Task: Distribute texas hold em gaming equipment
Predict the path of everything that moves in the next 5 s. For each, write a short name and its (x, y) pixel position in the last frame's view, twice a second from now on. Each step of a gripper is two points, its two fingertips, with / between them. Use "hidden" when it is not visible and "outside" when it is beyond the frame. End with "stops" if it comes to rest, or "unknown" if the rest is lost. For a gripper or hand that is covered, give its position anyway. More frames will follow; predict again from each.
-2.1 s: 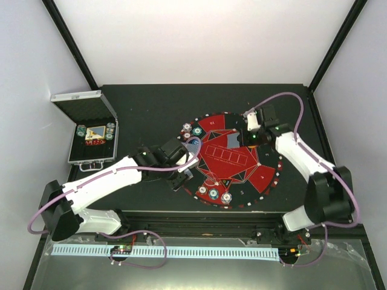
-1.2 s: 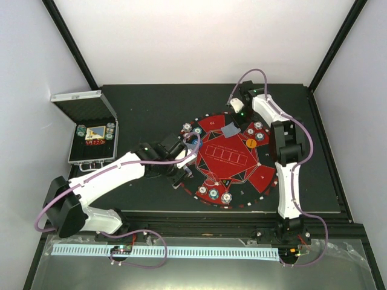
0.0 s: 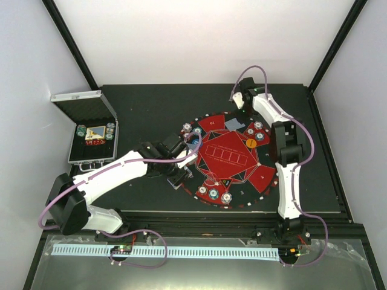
deck of blue-backed cards: (180, 178) (184, 180) (187, 186) (191, 192) (192, 193) (192, 193) (192, 193) (192, 193) (191, 192) (188, 187) (187, 185)
blue-backed playing card: (181, 177) (185, 178) (189, 184) (194, 189) (195, 190) (195, 190) (196, 189) (197, 188) (203, 184) (230, 170) (243, 173)
left gripper: (184, 174)/(181, 179) (187, 176)/(184, 181) (191, 182)/(188, 187) (195, 189)/(191, 194) (195, 190)/(192, 195) (195, 190)/(192, 195) (195, 190)/(192, 195) (195, 190)/(192, 195) (195, 189)/(191, 194) (192, 184)/(189, 188) (192, 183)/(188, 187)
right gripper: (238, 118)/(243, 123) (236, 128)/(241, 135) (219, 153)/(223, 159) (203, 179)/(205, 184) (197, 185)/(199, 189) (198, 186)/(199, 188) (201, 184)/(202, 186) (203, 183)/(204, 185) (209, 180)/(210, 181) (236, 169)/(236, 171) (248, 175)/(249, 177)

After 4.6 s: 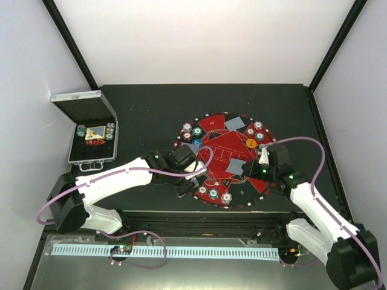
blue-backed playing card: (236, 167) (245, 175) (250, 181) (247, 180) stops
right gripper: (242, 166)/(242, 169) (249, 177)/(250, 179) (254, 185)/(255, 187) (253, 182)/(255, 186) (255, 179)/(256, 185) (239, 179)/(240, 185) (220, 179)/(222, 185) (202, 179)/(203, 185) (198, 181)/(200, 185) stops

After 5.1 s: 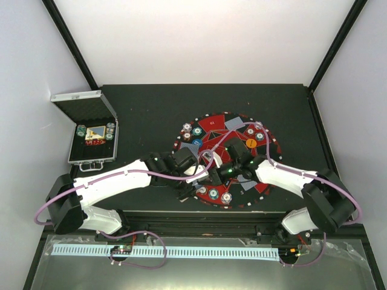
deck of blue-backed cards: (189, 191) (189, 191) (189, 189) (177, 176) (173, 172) (172, 171) (173, 172) (175, 175) (186, 187) (189, 194) (189, 194)
blue-backed playing card: (193, 185) (195, 184) (205, 174) (212, 151) (197, 150) (190, 150) stops
blue-backed playing card: hidden hidden (190, 188) (178, 175) (174, 171) (173, 170) (173, 171) (176, 173) (188, 185) (192, 191) (192, 191)
left gripper: (193, 188)/(190, 193) (193, 188)/(190, 193) (193, 187)/(189, 191) (182, 172)/(179, 177) (177, 168)/(174, 174) (176, 167)/(173, 173) (177, 168)/(174, 173) (179, 171)/(176, 176) (189, 185)/(185, 189) (193, 192)/(189, 196) (193, 192)/(189, 196)
right gripper: (199, 182)/(200, 184) (201, 181)/(203, 182) (210, 168)/(212, 170) (219, 149)/(220, 151) (200, 148)/(200, 150) (193, 150)/(194, 152) (195, 151)/(197, 154) (199, 148)/(201, 153) (207, 162)/(211, 169) (202, 180)/(204, 186) (199, 183)/(200, 188)

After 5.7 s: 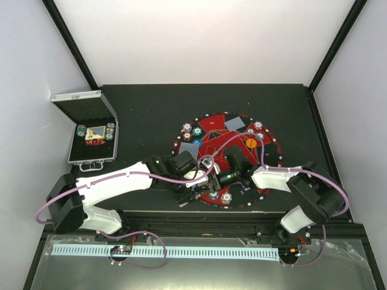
blue-backed playing card: (192, 192) (192, 191) (193, 191) (195, 190) (199, 187) (210, 175) (219, 160) (221, 146) (225, 135) (231, 130) (234, 129)
right gripper: (194, 188)/(195, 191) (196, 188)/(197, 189) (198, 187)/(199, 188) (201, 185)/(202, 186) (206, 181)/(208, 182) (217, 171)/(218, 172) (225, 157)/(226, 159) (226, 143)/(228, 145) (229, 131)/(231, 133) (235, 127)/(237, 129) (238, 127)/(240, 129)

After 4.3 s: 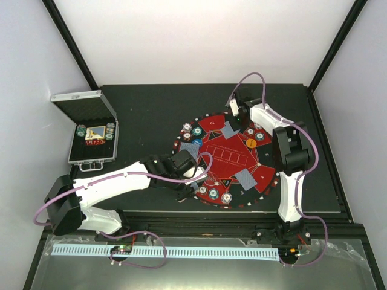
right gripper: (233, 127)/(235, 129) (238, 127)/(239, 129) (238, 126)/(242, 129) (229, 143)/(233, 146) (213, 172)/(217, 176) (203, 179)/(206, 184) (196, 182)/(199, 187) stops

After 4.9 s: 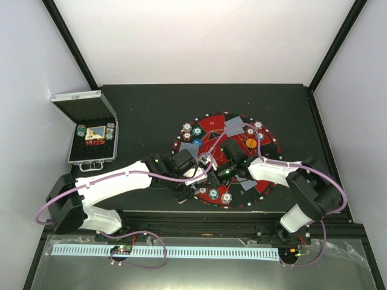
blue-backed playing card: (192, 188) (193, 187) (195, 186) (209, 179) (234, 172) (246, 173) (247, 177) stops
right gripper: (196, 185)/(197, 187) (197, 184)/(199, 186) (202, 182)/(203, 184) (215, 175)/(216, 177) (239, 171)/(240, 173) (252, 176)/(253, 178) (244, 179)/(246, 182) (228, 178)/(230, 182) (212, 177)/(214, 182) (200, 180)/(202, 186) (195, 183)/(197, 188)

